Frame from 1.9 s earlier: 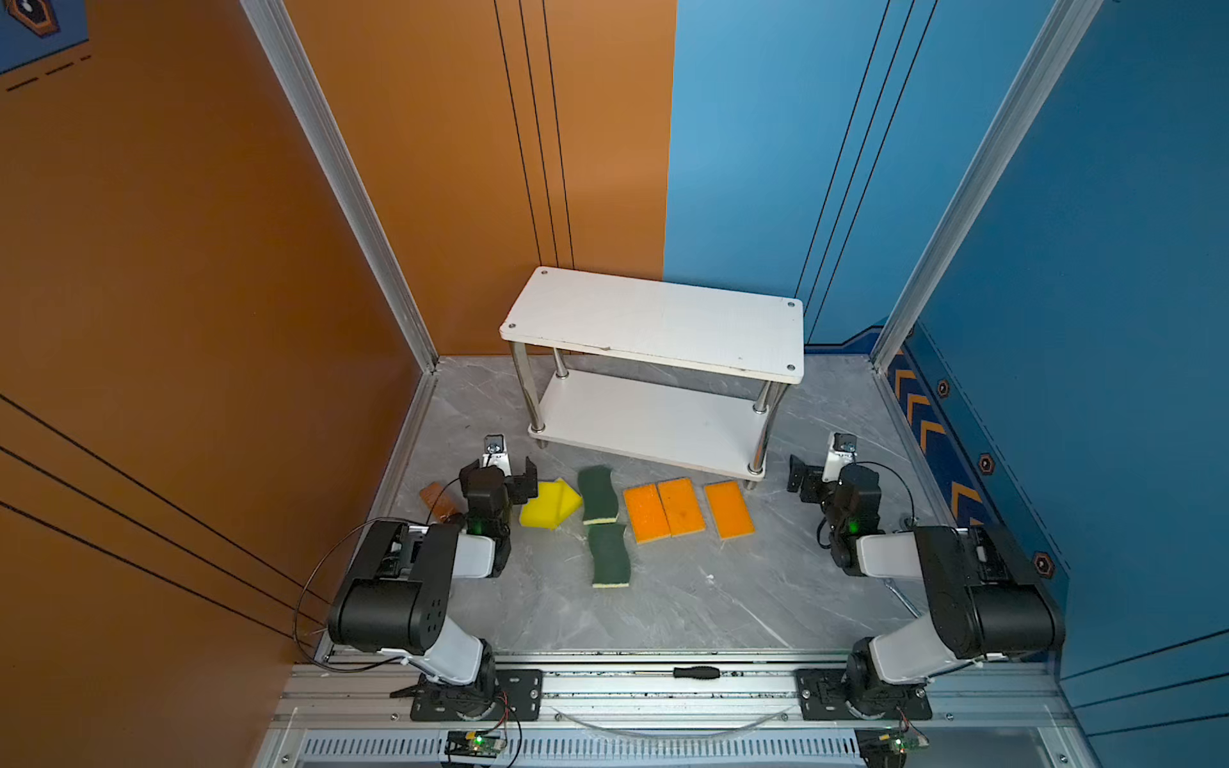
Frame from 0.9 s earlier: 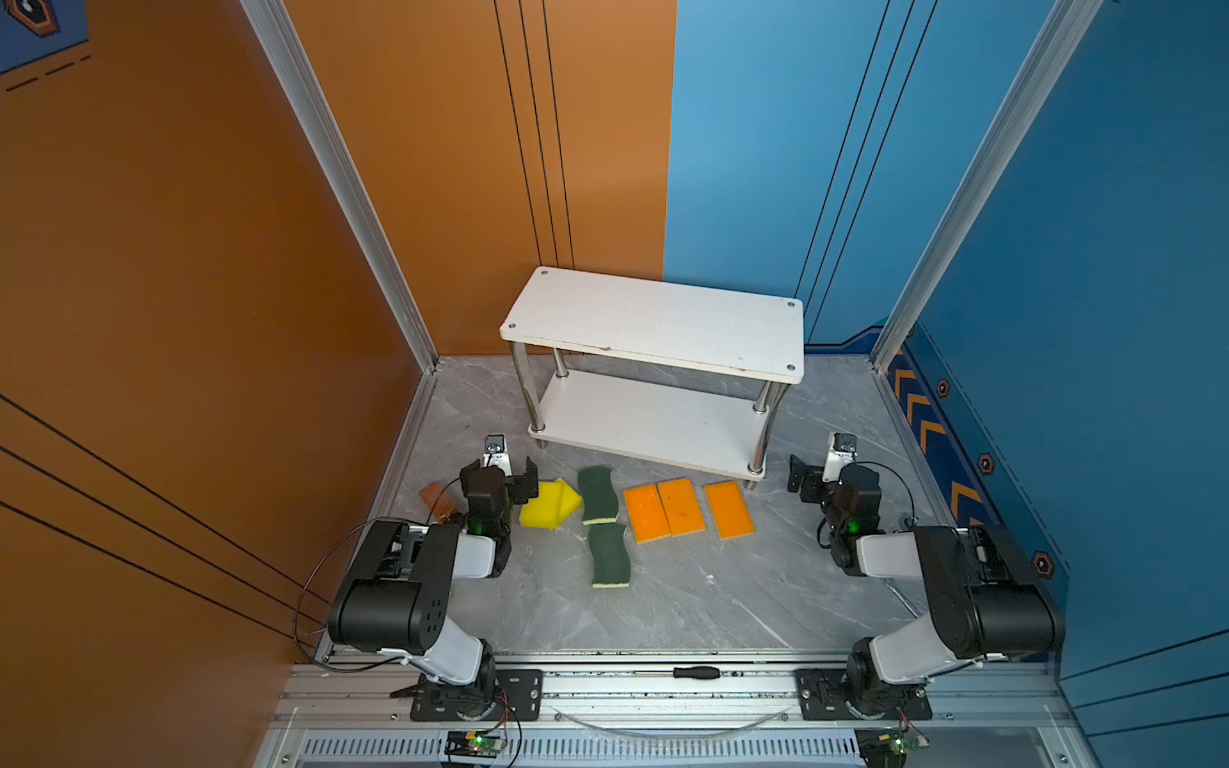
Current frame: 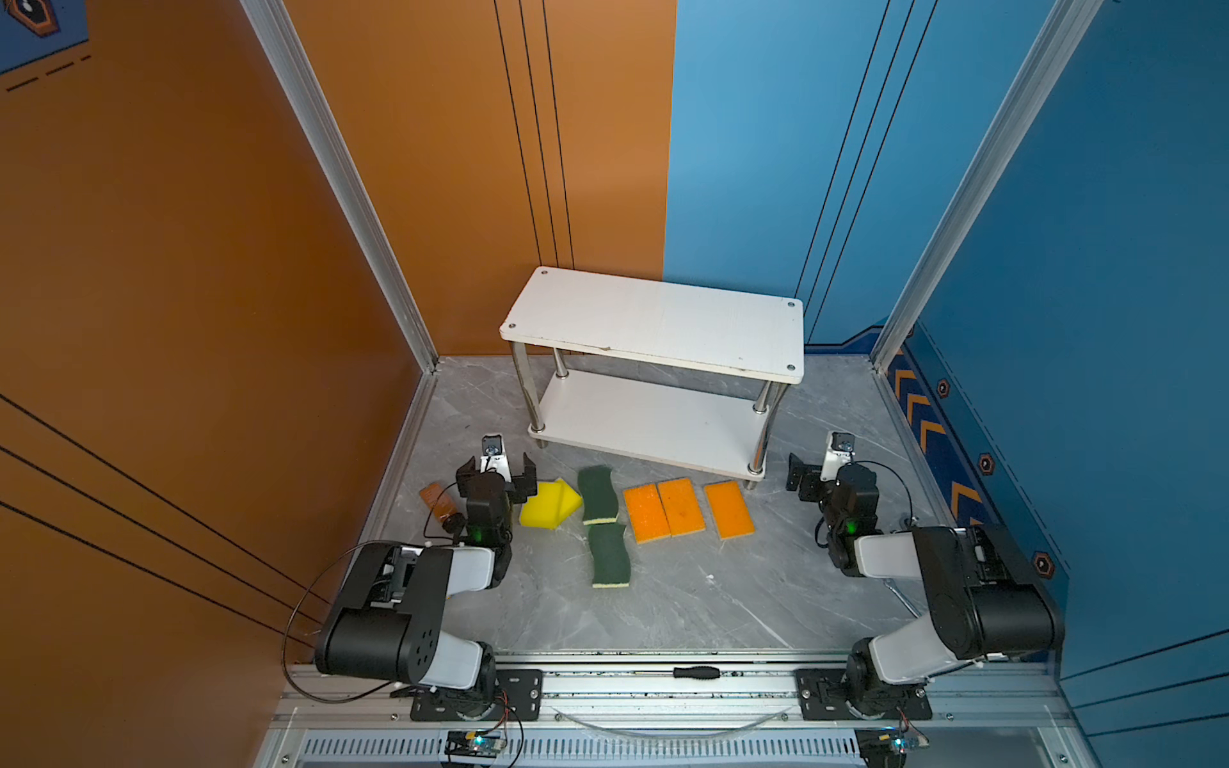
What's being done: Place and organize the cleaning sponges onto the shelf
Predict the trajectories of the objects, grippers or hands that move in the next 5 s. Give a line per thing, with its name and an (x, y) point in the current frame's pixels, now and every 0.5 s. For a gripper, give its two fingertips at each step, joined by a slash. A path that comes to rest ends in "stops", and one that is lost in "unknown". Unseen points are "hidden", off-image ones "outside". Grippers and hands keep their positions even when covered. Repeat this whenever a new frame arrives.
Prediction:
robot's left gripper: (478, 459)/(525, 456) (468, 444)/(518, 438) (491, 461)/(540, 455) (504, 487)/(551, 478) (506, 493)/(552, 485) (513, 505)/(559, 498) (522, 507)/(567, 502) (525, 507)/(570, 502) stops
robot's right gripper: (794, 456)/(842, 460) (807, 441)/(859, 446) (774, 450)/(822, 448) (734, 492)/(776, 485) (731, 495)/(770, 488) (727, 499)/(766, 491) stops

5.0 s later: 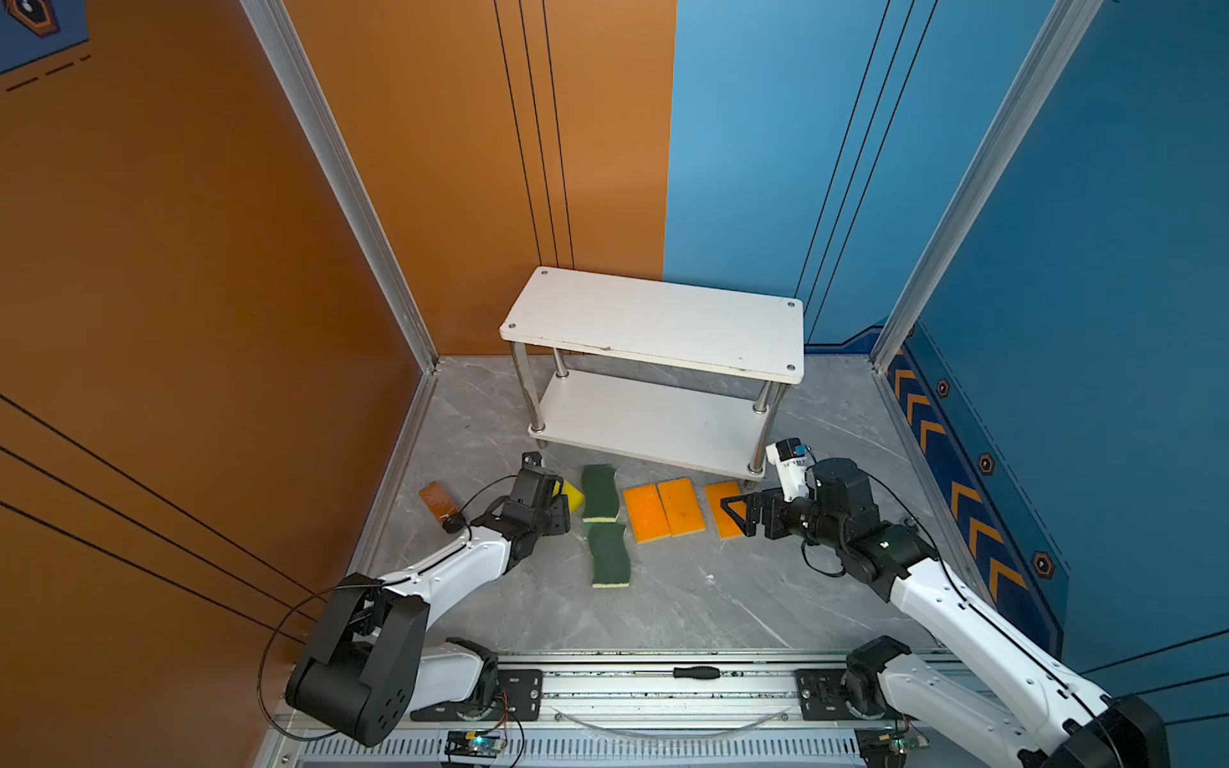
yellow sponge: (547, 501) (551, 493) (568, 474) (621, 456) (661, 442) (682, 434) (704, 425) (717, 422) stops
robot's left gripper: (532, 510)/(563, 507) (538, 503)/(566, 500) (554, 482)/(583, 481) (596, 460)/(625, 463) (657, 441)/(686, 448) (682, 427)/(712, 434) (691, 424)/(720, 430) (705, 424)/(734, 430) stops
robot's right gripper: (724, 502)/(762, 495) (725, 502)/(763, 495) (726, 501)/(764, 493) (738, 492)/(777, 486) (754, 490)/(795, 488) (764, 490)/(806, 492) stops

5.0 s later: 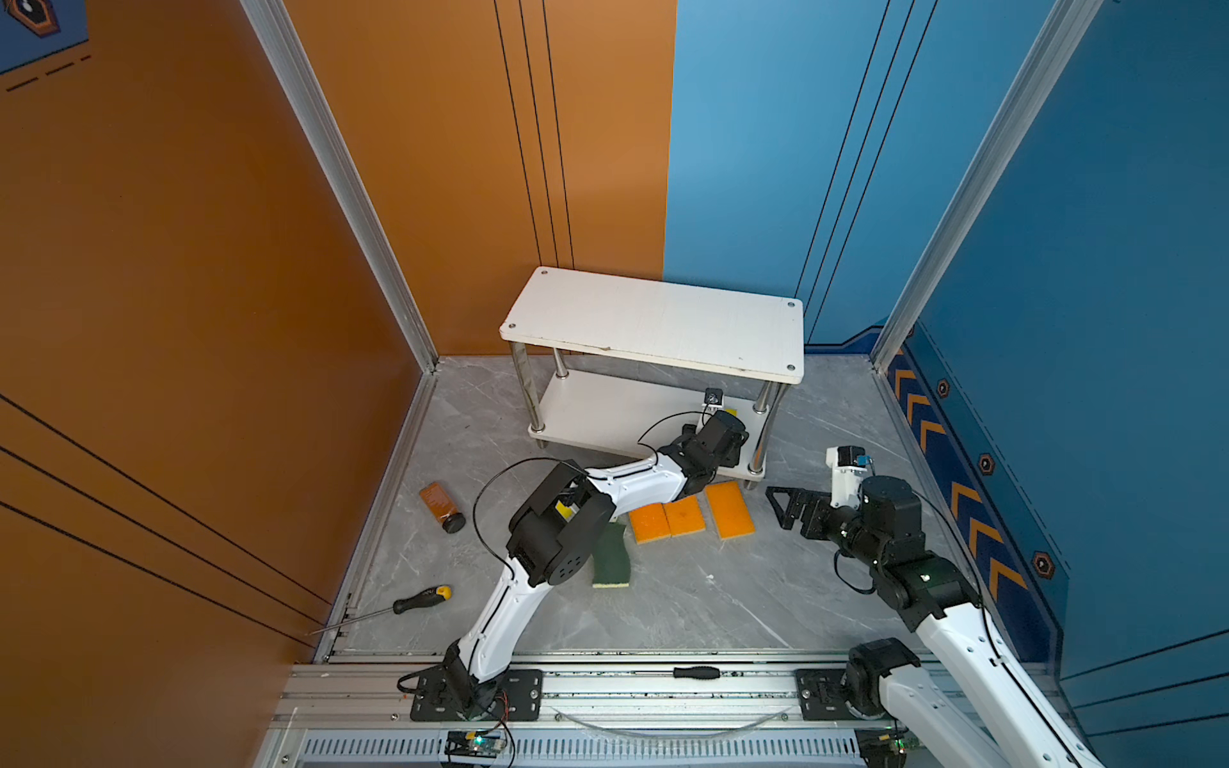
robot's left gripper: (703, 430)/(735, 435) (701, 431)/(736, 436) (698, 435)/(736, 441) (694, 441)/(736, 448) (696, 445)/(741, 457) (682, 448)/(728, 467) (611, 475)/(657, 496) (538, 489)/(586, 498) (522, 492)/(570, 502) (522, 493)/(567, 508) (524, 498)/(567, 515)

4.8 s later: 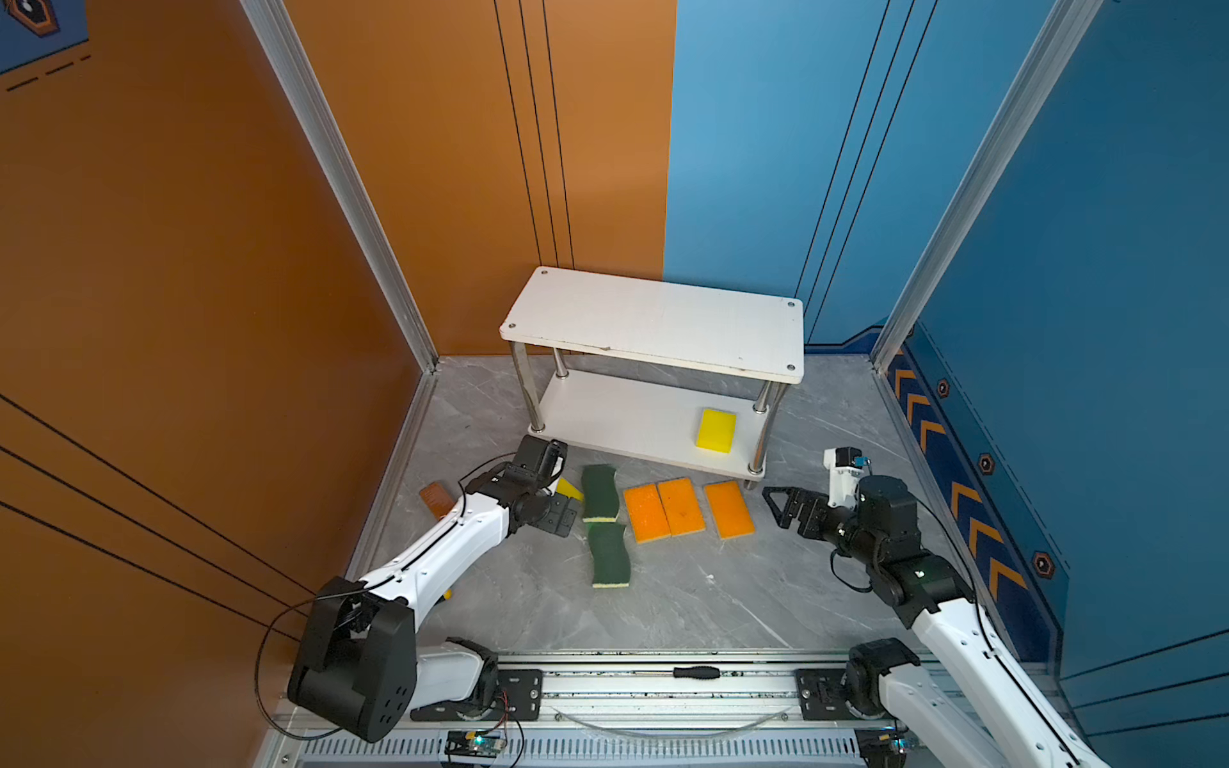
yellow sponge: (557, 501) (557, 501) (557, 501) (557, 501) (557, 501) (557, 501) (557, 501) (557, 500) (554, 497) (548, 490) (571, 470)
robot's left gripper: (524, 499)/(567, 515) (524, 495)/(566, 512) (530, 496)/(570, 515) (534, 498)/(573, 518) (535, 497)/(573, 517) (534, 499)/(572, 519) (532, 495)/(569, 512) (538, 502)/(569, 513) (540, 502)/(566, 507) (532, 495)/(557, 497) (547, 475)/(573, 477)

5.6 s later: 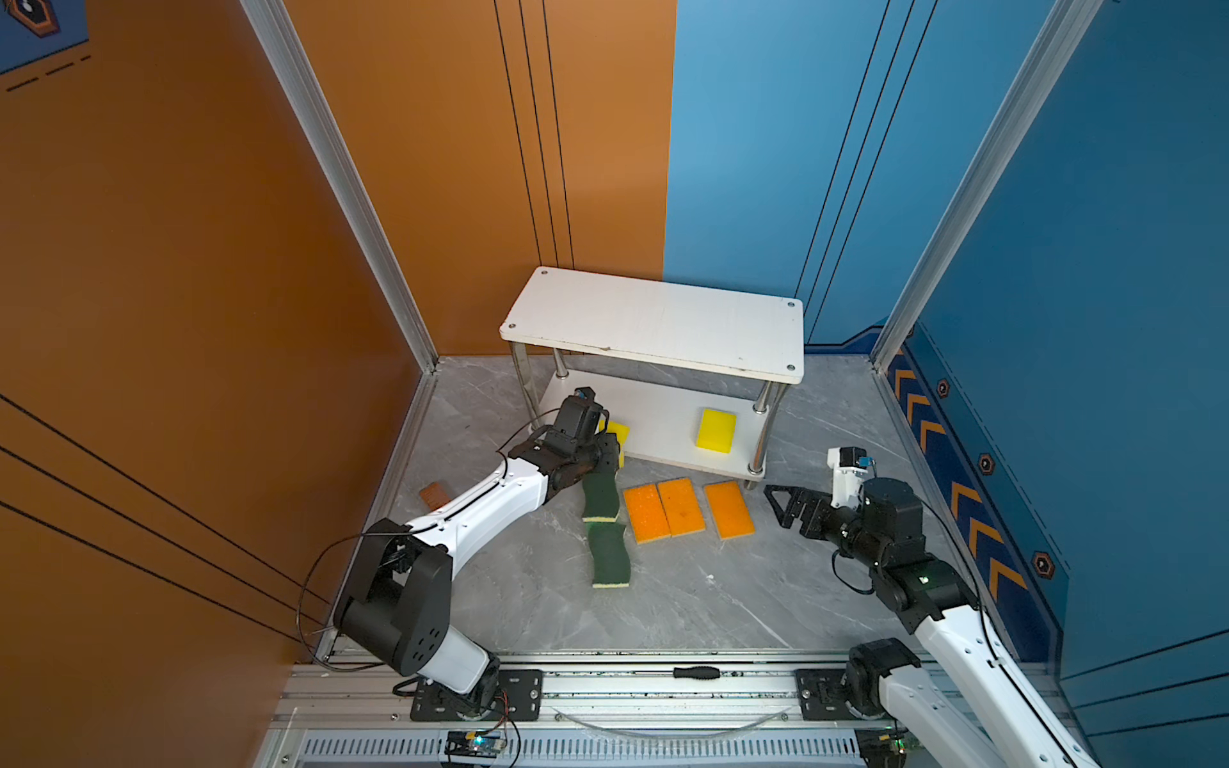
yellow sponge: (609, 442) (626, 428) (657, 419) (665, 420) stops
robot's left gripper: (597, 449)/(619, 448) (618, 437)/(639, 434) (646, 424)/(668, 421) (659, 427)/(680, 425) (661, 427)/(684, 425) stops

